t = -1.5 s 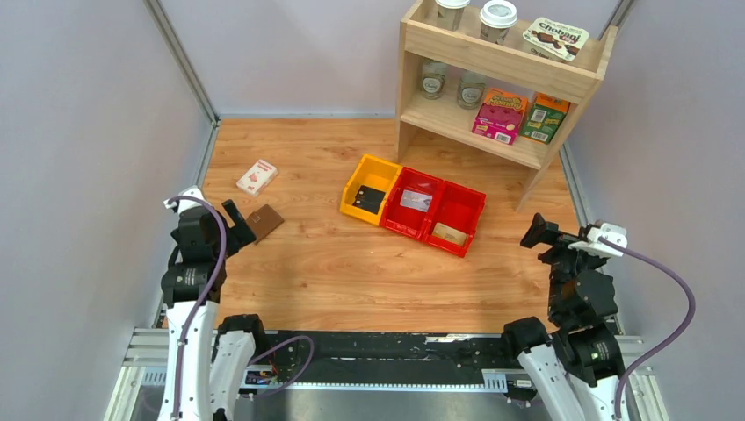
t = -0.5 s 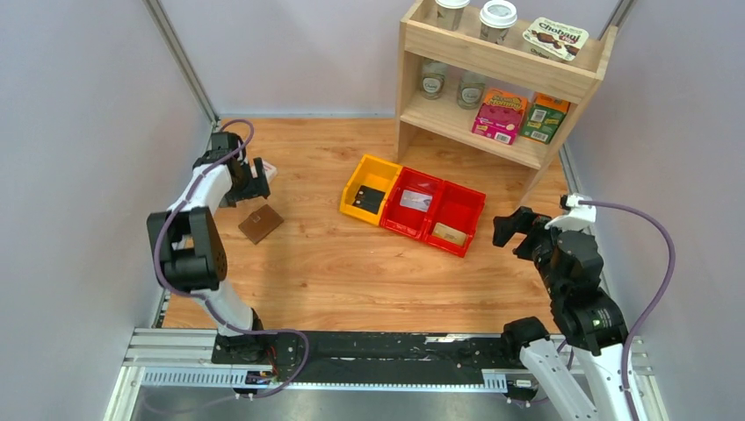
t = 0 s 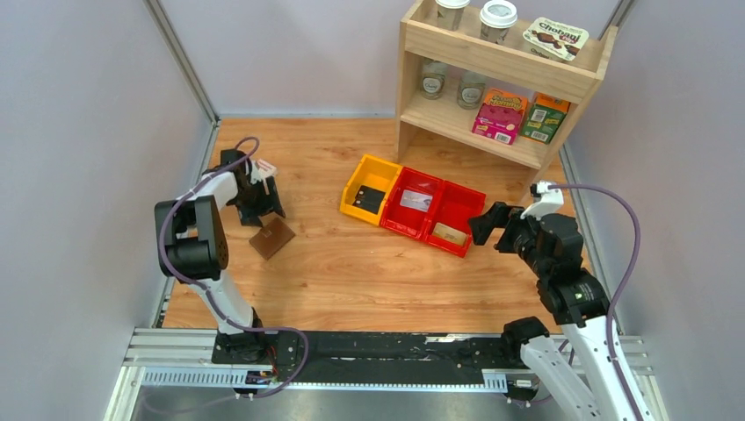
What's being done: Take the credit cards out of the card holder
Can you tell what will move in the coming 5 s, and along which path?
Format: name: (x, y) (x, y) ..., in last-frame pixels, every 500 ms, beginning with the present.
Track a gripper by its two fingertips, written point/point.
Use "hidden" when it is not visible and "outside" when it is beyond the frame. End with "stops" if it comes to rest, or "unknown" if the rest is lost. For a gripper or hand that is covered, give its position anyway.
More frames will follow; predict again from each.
brown leather card holder: (272, 237) (301, 268) (330, 298) (353, 280) (360, 262) (358, 262) (356, 262) (359, 262) stops
robot's left gripper: (264, 225)/(287, 215) (317, 270)/(339, 258) (307, 292)/(328, 280) (332, 290)/(346, 282) (333, 258)/(352, 252) (286, 250)/(313, 245) (264, 245)/(294, 241) (268, 245)/(297, 243) (309, 256)/(332, 252) (332, 268)/(350, 264) (349, 267)/(360, 263)
robot's right gripper: (469, 220)/(501, 222) (436, 236)/(465, 232) (400, 266)/(428, 255) (390, 269)/(418, 257) (381, 277)/(399, 270) (369, 265)/(381, 261) (373, 264)/(373, 264) (377, 257)/(377, 257) (372, 262)/(384, 257) (369, 265)/(385, 261) (372, 268)/(374, 267)

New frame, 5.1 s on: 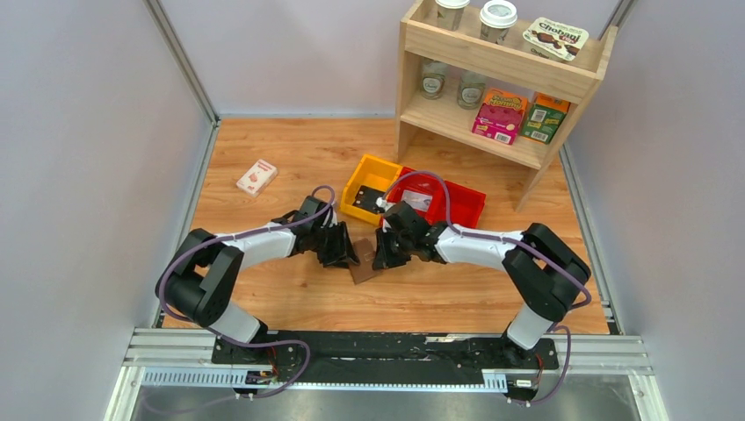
brown leather card holder: (364, 261) hidden hidden hidden (343, 273) (347, 271) (351, 270) stops
robot's left gripper: (350, 266)/(361, 262) (348, 261)/(366, 255) (272, 257)/(299, 243) (238, 268)/(271, 252) (290, 269)/(321, 259) (313, 284)/(341, 272) (340, 252)/(366, 249) (328, 254)/(354, 254) (334, 264)/(356, 267) (344, 266)/(353, 267) (342, 267)/(350, 267)
robot's right gripper: (374, 267)/(374, 267) (379, 255)/(379, 255) (367, 263)/(367, 263) (332, 297)/(347, 277) (366, 263)/(381, 254) (366, 278)/(374, 274) (377, 283)/(386, 278) (375, 268)/(388, 266) (364, 267)/(374, 267) stops

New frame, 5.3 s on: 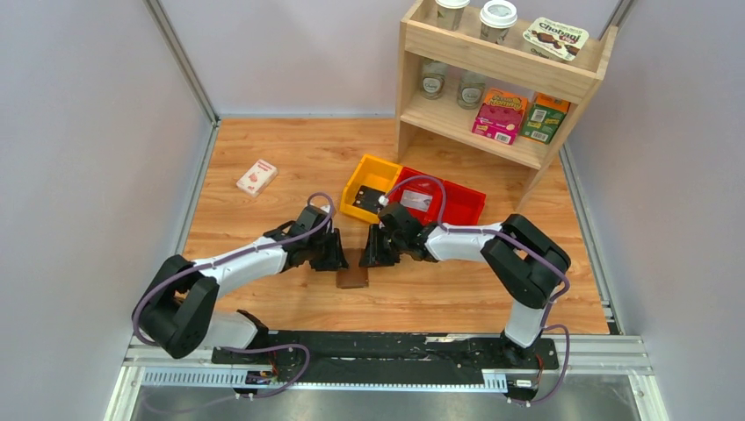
brown leather card holder: (353, 269) (352, 269) (349, 270) (344, 250) (353, 249) (353, 261) (351, 266) (349, 269) (345, 268) (341, 269) (339, 270)
robot's left gripper: (341, 268)/(348, 267) (336, 268)/(341, 266) (331, 271)/(335, 269) (342, 257)/(342, 257) (362, 246)/(362, 246) (330, 266)/(330, 266) (317, 279)/(317, 279) (318, 276)/(318, 276) (311, 270)/(314, 269) (290, 266)/(305, 262) (288, 256)/(304, 250)
robot's right gripper: (361, 265)/(366, 265) (363, 264)/(365, 265) (369, 263)/(378, 262) (365, 250)/(386, 245) (389, 242)/(414, 238) (378, 256)/(398, 252) (361, 259)/(377, 255) (354, 260)/(369, 256) (332, 260)/(345, 257) (320, 272)/(335, 269) (313, 275)/(333, 270)

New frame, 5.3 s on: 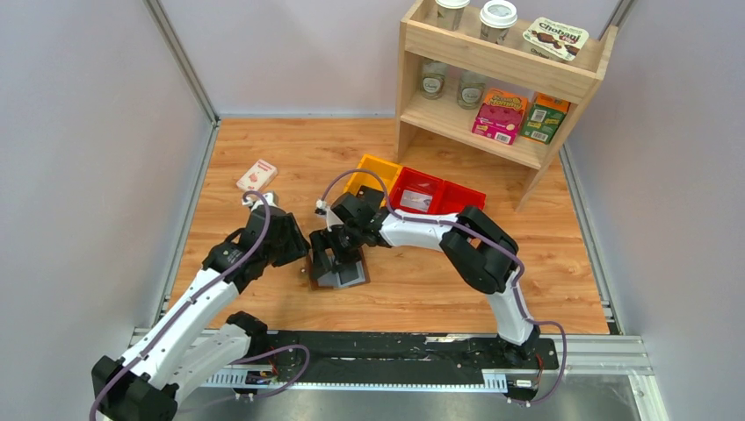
brown leather card holder: (339, 270) (345, 274) (349, 275) (351, 273) (349, 267) (352, 263) (351, 266) (353, 267) (354, 264) hidden (360, 258)
dark grey credit card: (349, 270) (356, 272) (359, 268) (362, 265) (357, 259) (360, 257) (361, 259) (359, 257) (357, 252) hidden (371, 252)
robot's left gripper: (294, 252)/(309, 245) (307, 257)/(317, 250) (322, 271)/(329, 267) (328, 272)/(333, 269) (325, 259)/(330, 257) (325, 236)/(333, 235) (333, 238)/(340, 235) (337, 269)/(343, 267) (328, 284)/(335, 282) (326, 276)/(333, 274) (323, 255)/(329, 254)
robot's right gripper: (314, 278)/(333, 271) (323, 284)/(339, 275) (328, 282)/(343, 274) (344, 268)/(357, 263) (361, 269)/(366, 267) (363, 268)/(369, 266) (348, 269)/(353, 267) (350, 279)/(353, 278) (361, 257)/(371, 251) (355, 281)/(361, 277) (344, 274)/(354, 268)

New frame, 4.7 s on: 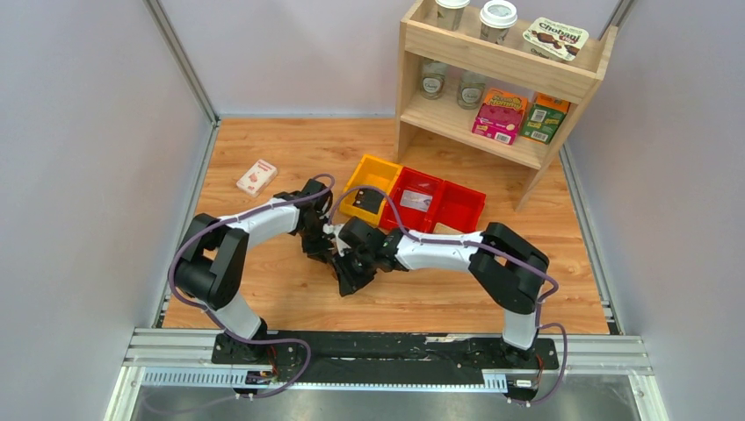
brown leather card holder: hidden (360, 258) (357, 260) (348, 264) stops
dark grey credit card: hidden (371, 252) (369, 256) (359, 265) stops
robot's left gripper: (326, 261)/(332, 260) (322, 254)/(328, 253) (321, 253)/(327, 252) (312, 231)/(327, 229) (339, 233)/(352, 228) (338, 258)/(350, 254) (339, 266)/(348, 262) (344, 264)/(348, 262) (348, 259)/(351, 257) (348, 260)/(352, 258) (340, 265)/(349, 260)
robot's right gripper: (342, 293)/(348, 289) (360, 241)/(376, 233) (368, 255)/(378, 251) (364, 268)/(372, 265) (361, 269)/(369, 266) (362, 268)/(370, 266) (362, 269)/(370, 267) (362, 269)/(370, 268) (362, 268)/(369, 267) (363, 268)/(370, 267) (366, 263)/(374, 262)

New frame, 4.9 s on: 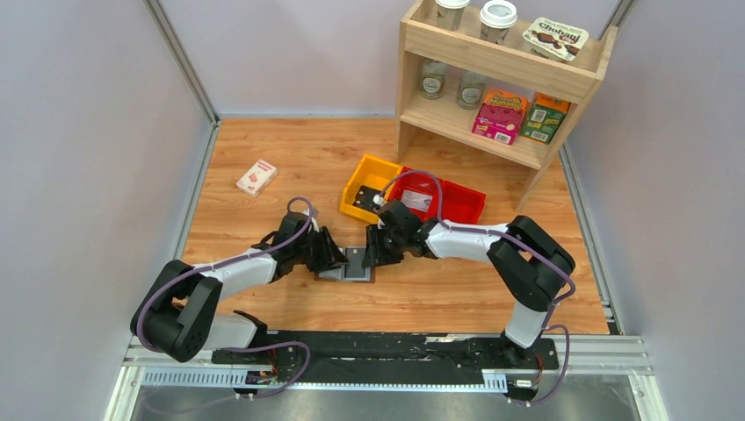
robot's left gripper: (340, 265)/(348, 260) (343, 266)/(351, 261) (342, 266)/(349, 261) (342, 266)/(346, 262) (339, 263)/(340, 262) stops
robot's right gripper: (364, 264)/(373, 263) (369, 259)/(369, 259) (364, 257)/(364, 257) (358, 257)/(358, 257) stops

